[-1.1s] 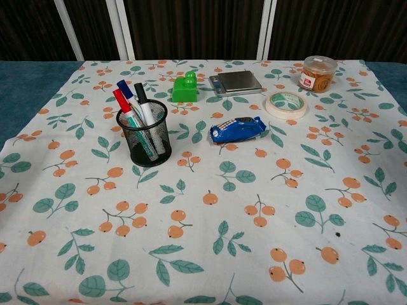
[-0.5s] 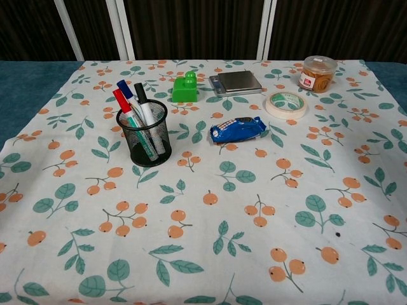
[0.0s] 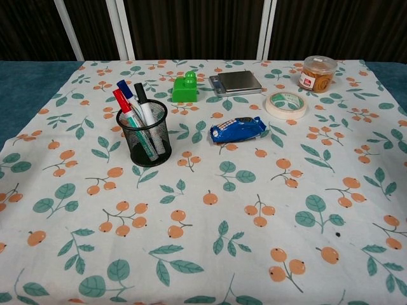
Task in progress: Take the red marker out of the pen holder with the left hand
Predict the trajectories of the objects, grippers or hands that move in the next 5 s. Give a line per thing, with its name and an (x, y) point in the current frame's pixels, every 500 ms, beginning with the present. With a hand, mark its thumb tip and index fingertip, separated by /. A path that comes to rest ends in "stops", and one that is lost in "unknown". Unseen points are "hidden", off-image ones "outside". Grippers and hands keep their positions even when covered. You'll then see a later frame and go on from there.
red marker: (136, 126) (136, 126) (136, 126) (136, 126) (136, 126) (136, 126) (136, 126) (135, 126) (134, 127) (130, 120) (109, 91)
left robot hand: outside outside (27, 104)/(54, 83) (78, 98)/(94, 89) (96, 96)/(108, 90) (103, 98)/(112, 92) (118, 102)/(121, 90) (118, 101)/(122, 90) (116, 102)/(120, 91) (112, 94)/(117, 86) (87, 59)/(95, 55)

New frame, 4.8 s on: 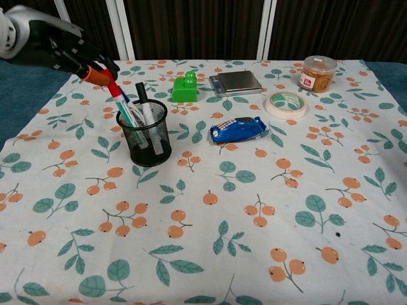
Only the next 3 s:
red marker: (125, 110) (85, 62) (58, 101) (69, 131) (89, 140) (100, 145) (104, 149)
blue marker: (136, 114) (132, 123) stops
left robot hand: (109, 81)/(116, 78) (54, 26)/(65, 22) (33, 69)/(44, 66) (51, 102)/(60, 99) (80, 112)/(92, 104) (85, 86)/(99, 58) outside

